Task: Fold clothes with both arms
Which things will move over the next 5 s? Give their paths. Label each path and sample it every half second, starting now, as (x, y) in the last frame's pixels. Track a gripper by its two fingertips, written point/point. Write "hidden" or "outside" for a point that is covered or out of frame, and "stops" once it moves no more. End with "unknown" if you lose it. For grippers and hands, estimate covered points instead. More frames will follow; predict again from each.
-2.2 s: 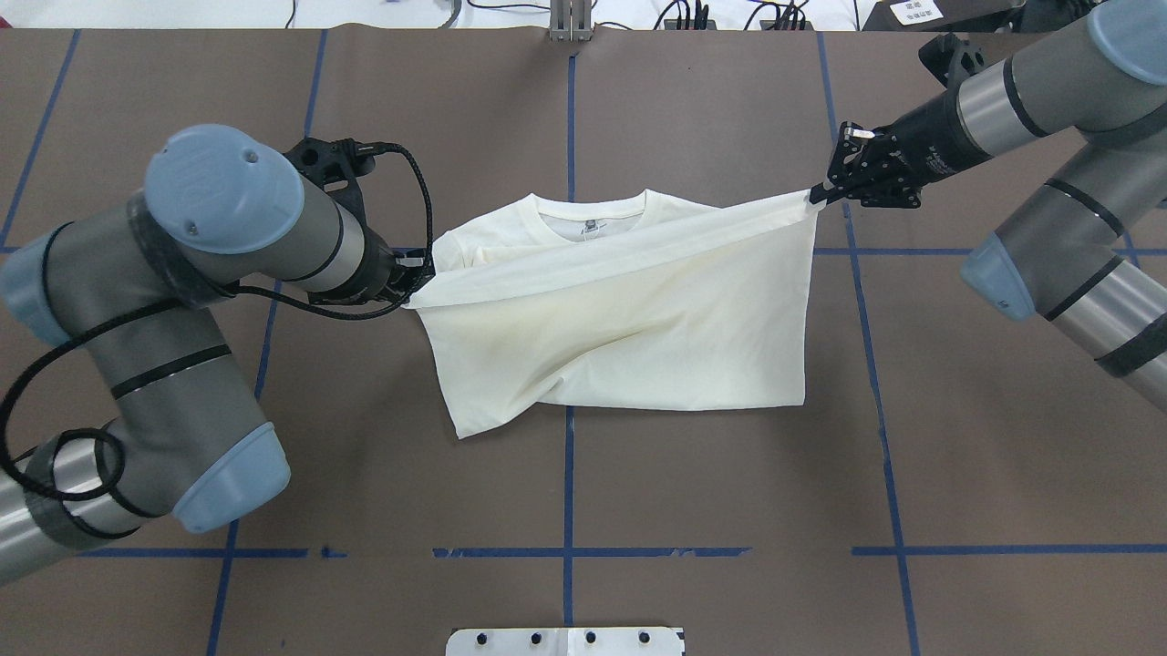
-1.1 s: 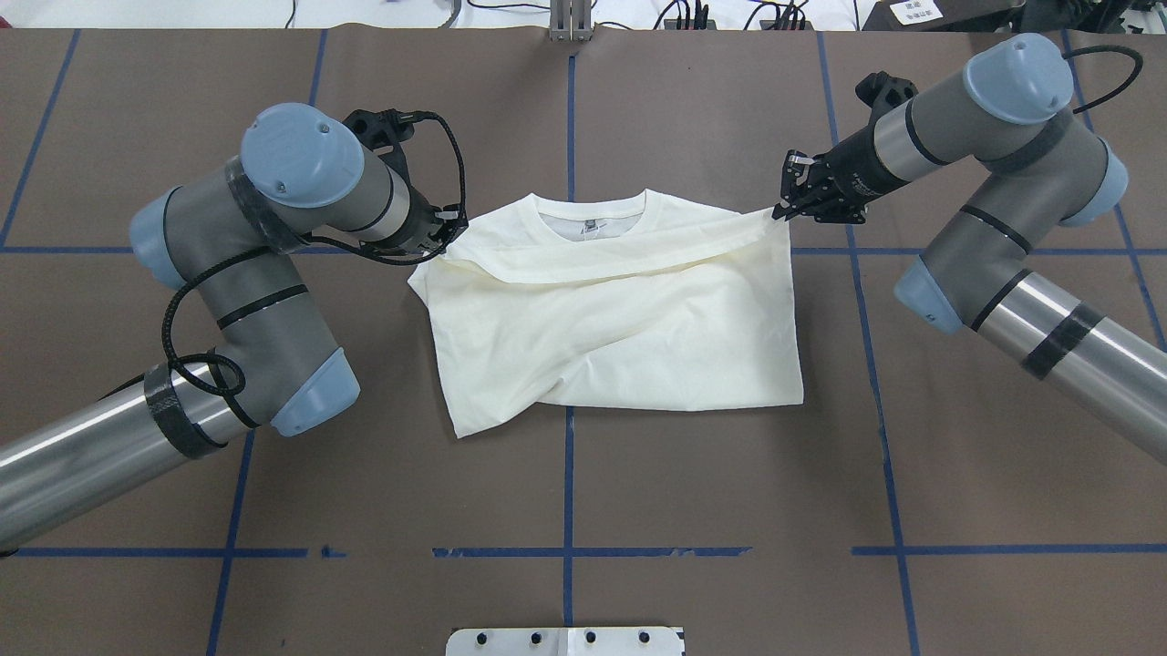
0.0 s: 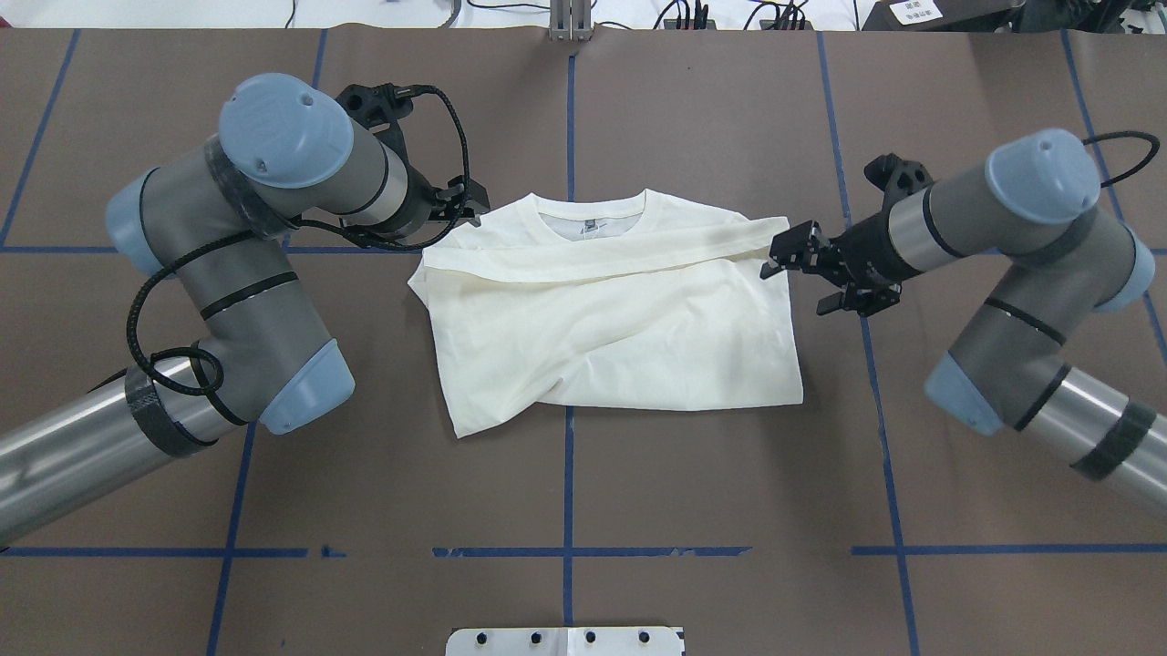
white T-shirt: (611, 308) (611, 308) (611, 308) (611, 308) (612, 311) (624, 329) (690, 411) (723, 452) stops
robot's left gripper: (407, 237)/(475, 219) (407, 236)/(475, 217) (406, 236)/(474, 217) (404, 237)/(473, 218) (404, 237)/(472, 218) (404, 237)/(472, 218) (399, 240)/(467, 221) (403, 245)/(470, 225) (450, 355)/(513, 326) (488, 506)/(543, 464) (495, 523)/(539, 484)
robot's right gripper: (763, 276)/(815, 309) (776, 359)/(831, 386) (771, 382)/(823, 406) (774, 390)/(806, 405) (787, 390)/(795, 394) (793, 422)/(794, 423) (848, 584)/(849, 584) (867, 652)/(888, 654) (828, 548)/(892, 564) (827, 468)/(889, 491) (819, 451)/(879, 474)

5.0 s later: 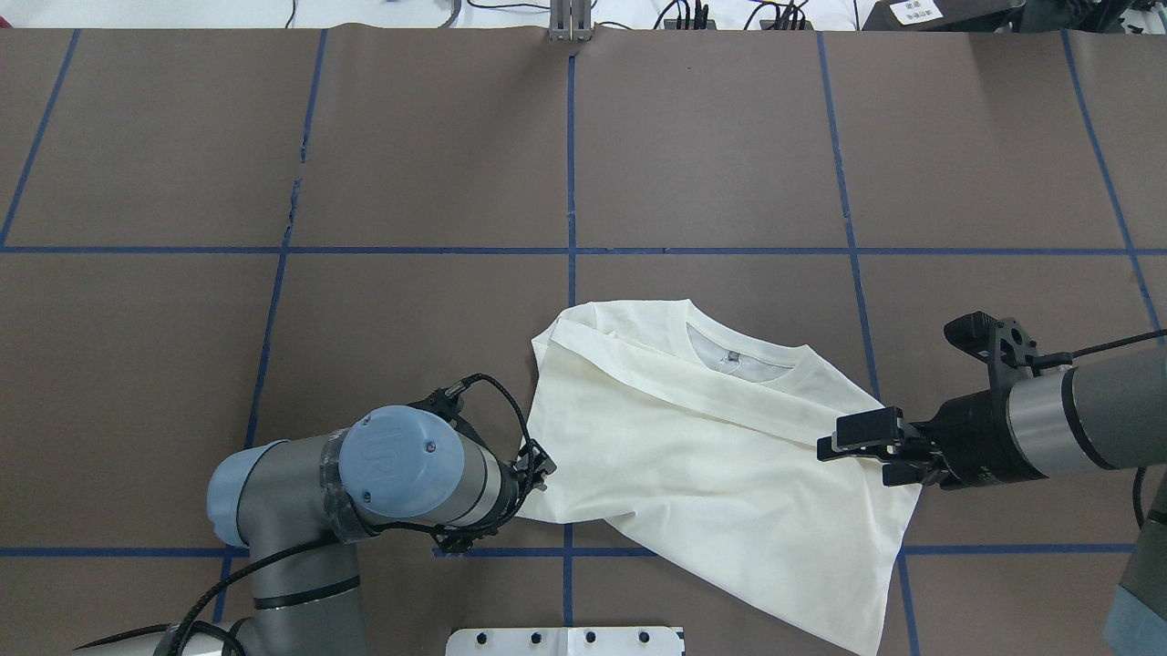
white T-shirt: (724, 454) (724, 454) (724, 454) (719, 452) (713, 450) (707, 449) (676, 422) (637, 387) (609, 351) (590, 319) (578, 302)
robot's left gripper: (494, 524)/(540, 484) (495, 518)/(536, 481) (503, 514)/(532, 487) (518, 501)/(518, 501) (515, 494)/(515, 493) (493, 437)/(493, 437) (466, 358)/(466, 358) (483, 243)/(484, 243) (506, 178)/(506, 178) (493, 147)/(494, 147) (454, 143)/(467, 138)
robot's right gripper: (819, 452)/(879, 475) (820, 447)/(880, 471) (822, 445)/(882, 469) (823, 443)/(883, 466) (825, 440)/(885, 464) (825, 439)/(885, 464) (826, 435)/(886, 459) (831, 425)/(890, 451) (836, 419)/(895, 445) (842, 407)/(901, 435) (827, 388)/(885, 415)

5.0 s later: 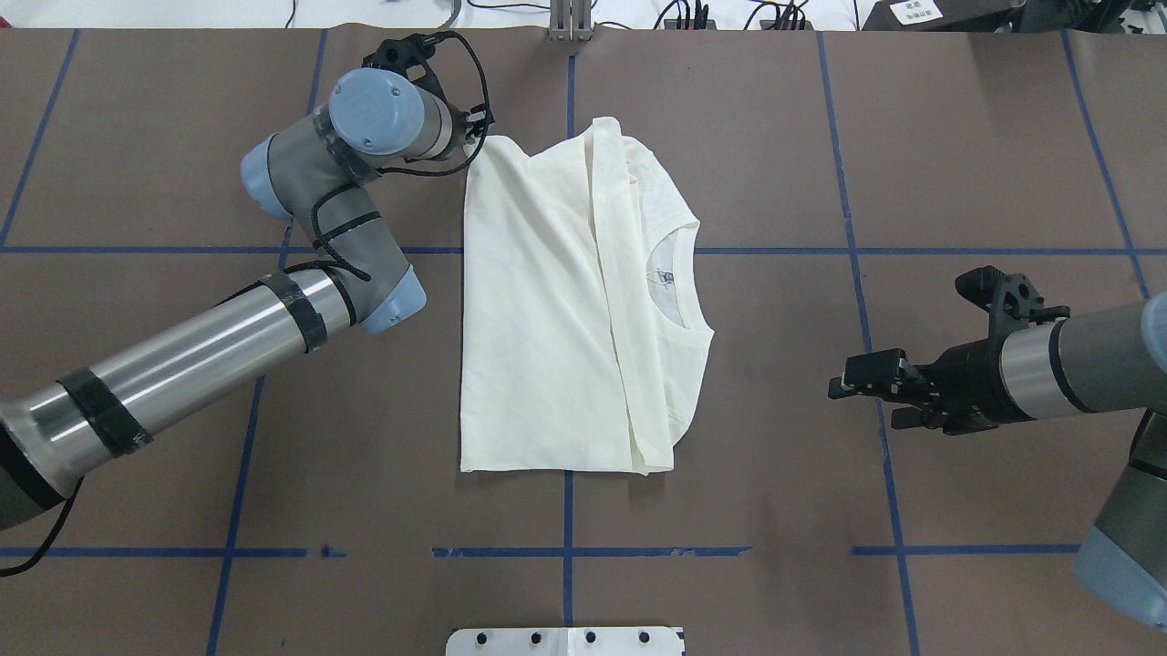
robot's left gripper: (459, 142)/(468, 138) (398, 171)/(452, 155) (366, 205)/(433, 187) (357, 232)/(427, 216) (360, 242)/(428, 226) (362, 246)/(431, 230) (364, 248)/(433, 232) (368, 252)/(436, 236) (374, 260)/(442, 245) stops
robot's right gripper: (829, 390)/(888, 417) (766, 362)/(831, 385) (652, 380)/(726, 387) (615, 426)/(687, 419) (616, 438)/(684, 426) (628, 441)/(696, 428) (637, 442)/(704, 428) (647, 429)/(714, 415) (683, 419)/(750, 403) (737, 409)/(806, 394) (710, 346)/(781, 328)

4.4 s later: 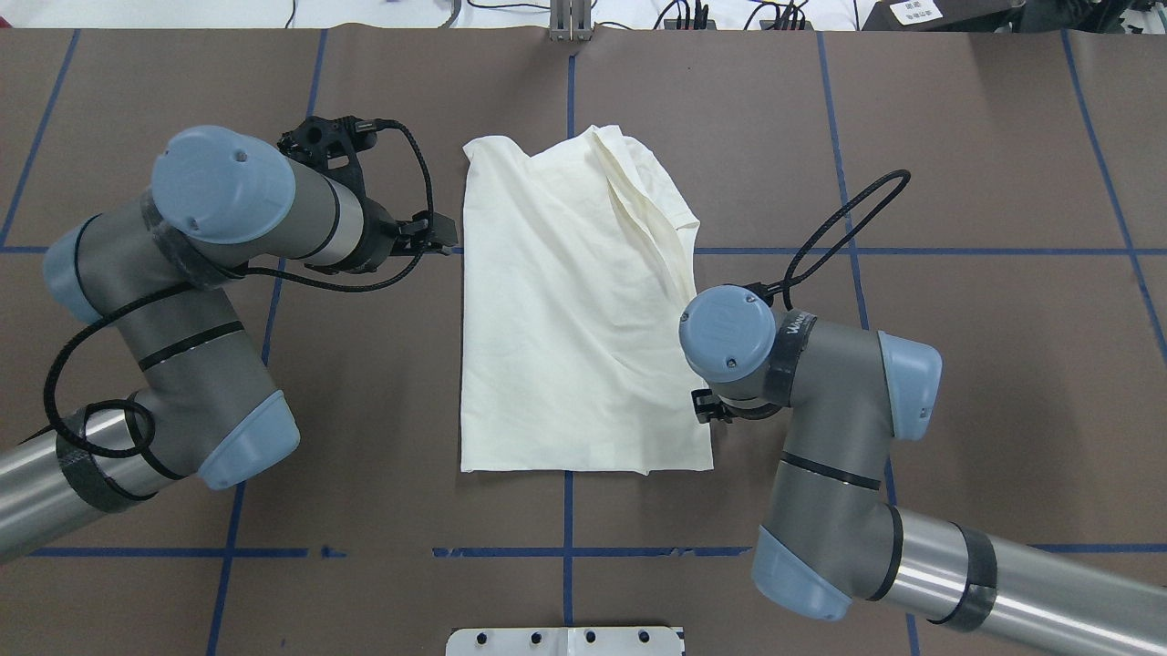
robot's left gripper: (377, 261)/(446, 247) (379, 260)/(448, 245) (379, 260)/(448, 246) (357, 265)/(428, 251) (323, 281)/(394, 270) (328, 281)/(400, 270) (332, 281)/(403, 269) (339, 292)/(411, 279) (411, 401)/(478, 369) (433, 470)/(495, 431) (451, 467)/(507, 430)
robot's right gripper: (731, 414)/(800, 399) (721, 362)/(792, 344) (656, 282)/(722, 266) (647, 238)/(711, 221) (632, 233)/(693, 217) (638, 222)/(697, 206) (701, 167)/(759, 150) (688, 143)/(748, 127) (698, 207)/(763, 195) (715, 279)/(785, 281) (712, 297)/(783, 301)

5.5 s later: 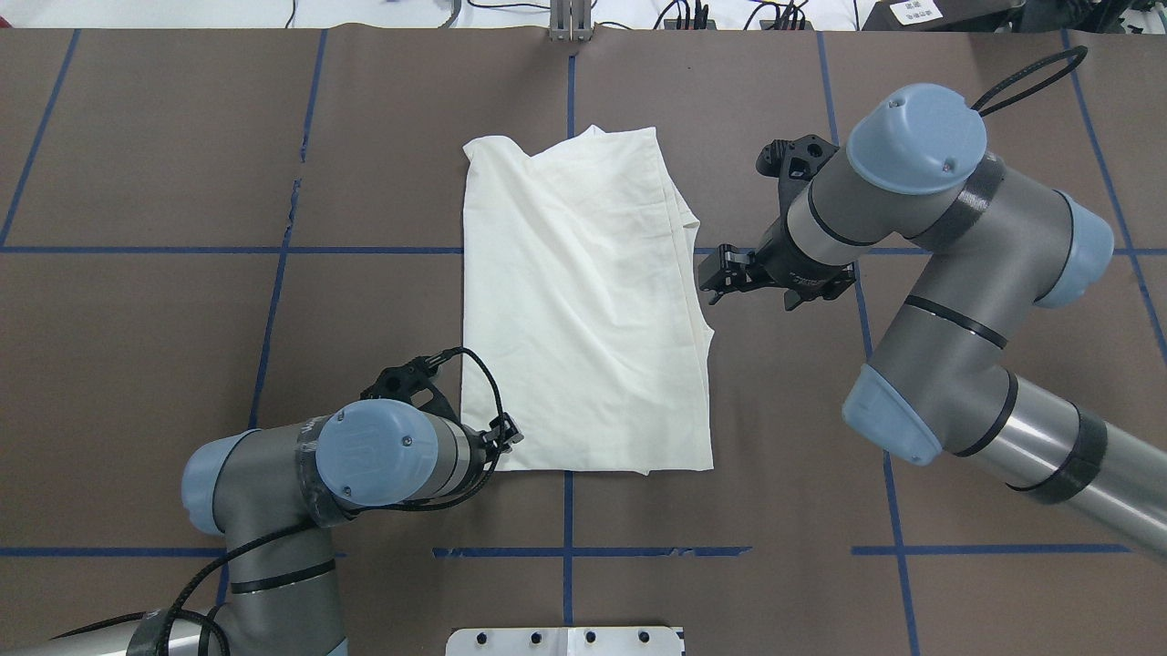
robot's left gripper: (456, 475)/(505, 444) (466, 471)/(495, 453) (480, 460)/(482, 458) (482, 461)/(484, 460) (485, 464)/(487, 462) stops
robot's right gripper: (712, 298)/(782, 303) (711, 298)/(782, 303) (705, 304)/(776, 311) (662, 345)/(731, 366) (637, 418)/(702, 446) (632, 449)/(695, 480) (620, 439)/(678, 477) (623, 438)/(680, 477) (628, 443)/(673, 474) (630, 444)/(656, 462) (641, 450)/(644, 452)

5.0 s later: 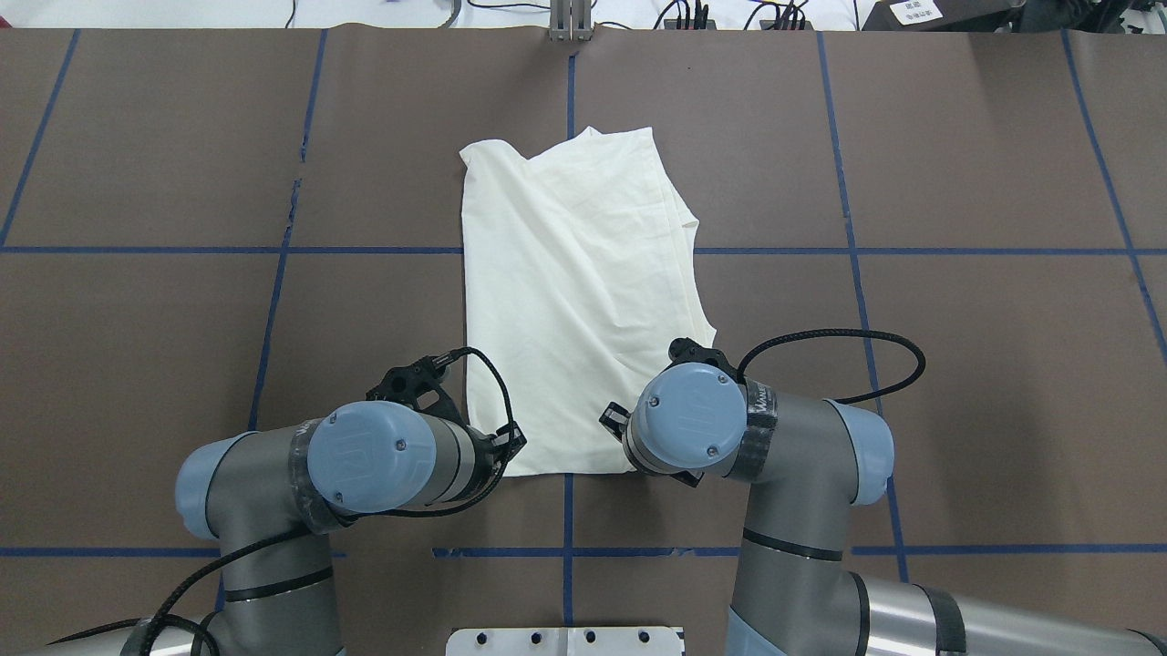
white T-shirt: (583, 308) (583, 308) (583, 308) (583, 308) (583, 309) (583, 310) (583, 312) (580, 333) (572, 408) (566, 413) (570, 367)
robot's left gripper: (493, 464)/(496, 463) (493, 464)/(496, 462) (493, 464)/(495, 463) (493, 466)/(495, 465) (491, 468)/(494, 467) (492, 468)/(494, 467) (495, 470)/(497, 468) (498, 484)/(500, 483) (493, 570)/(496, 568) (489, 585)/(492, 584) (485, 474)/(488, 472)
robot's right gripper: (642, 450)/(644, 452) (628, 440)/(660, 462) (620, 431)/(675, 470) (622, 433)/(677, 471) (630, 439)/(668, 466) (635, 444)/(660, 461) (640, 450)/(643, 452) (635, 462)/(638, 464) (630, 554)/(633, 555) (625, 533)/(628, 534) (619, 406)/(621, 408)

